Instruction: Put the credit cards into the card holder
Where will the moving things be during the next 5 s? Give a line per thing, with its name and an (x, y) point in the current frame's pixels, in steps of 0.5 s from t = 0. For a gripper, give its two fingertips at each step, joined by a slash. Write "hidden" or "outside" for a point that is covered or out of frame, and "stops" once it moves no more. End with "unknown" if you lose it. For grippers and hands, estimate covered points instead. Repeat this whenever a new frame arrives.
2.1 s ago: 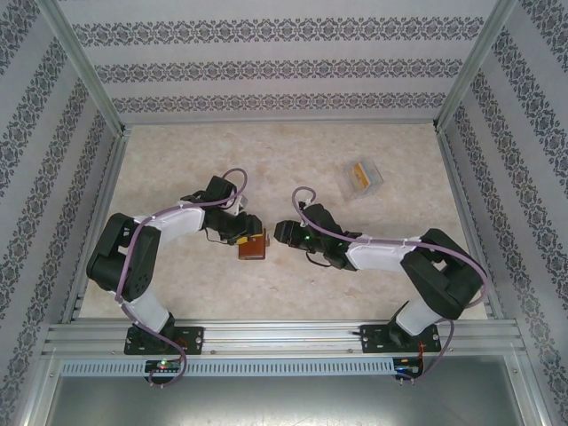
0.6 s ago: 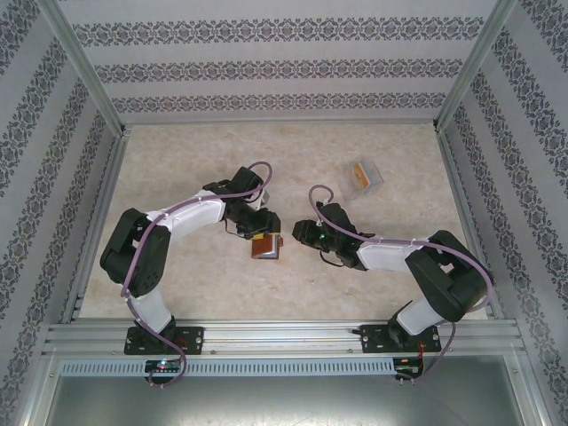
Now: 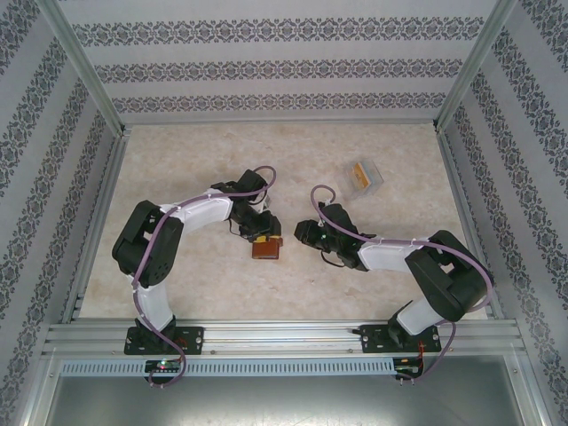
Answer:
robot's right gripper: (297, 229)/(301, 231) (298, 231)/(302, 233) (284, 242)/(289, 244) (272, 248)/(278, 252) (270, 246)/(277, 250) (266, 246)/(271, 250) (274, 250)/(274, 251) stops

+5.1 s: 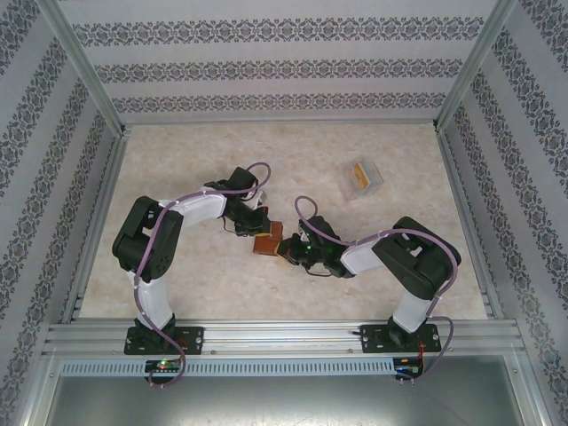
robot's left gripper: (269, 233)/(269, 233) (270, 234)/(271, 234) (270, 235)/(270, 235) (271, 235)/(271, 235) (271, 235)/(271, 235) (270, 235)/(270, 235) (270, 235)/(270, 235) (270, 236)/(270, 236) (271, 236)/(272, 236) (265, 234)/(268, 234) (214, 186)/(243, 189)
robot's right gripper: (277, 251)/(277, 251) (277, 250)/(277, 251) (278, 250)/(278, 250) (280, 224)/(283, 226) (279, 234)/(280, 235) (275, 235)/(276, 235) (272, 235)/(273, 235) (273, 236)/(273, 236) (276, 237)/(277, 237) (284, 234)/(288, 235) (333, 187)/(366, 184)

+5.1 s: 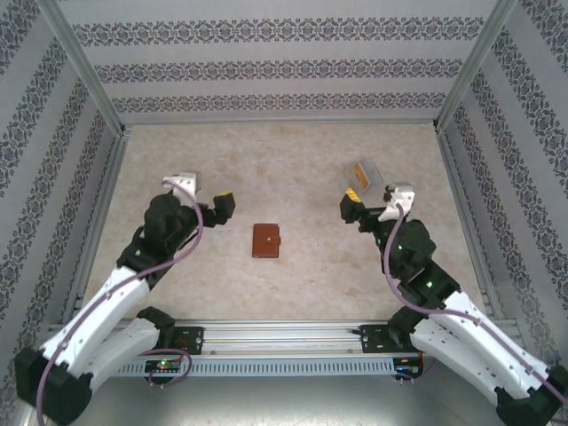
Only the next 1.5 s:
robot's left gripper: (199, 188)/(231, 193) (177, 202)/(208, 210) (171, 205)/(201, 207) (170, 199)/(200, 200)
robot's right gripper: (349, 189)/(384, 188) (366, 214)/(399, 212) (371, 203)/(402, 204) (373, 191)/(404, 194)

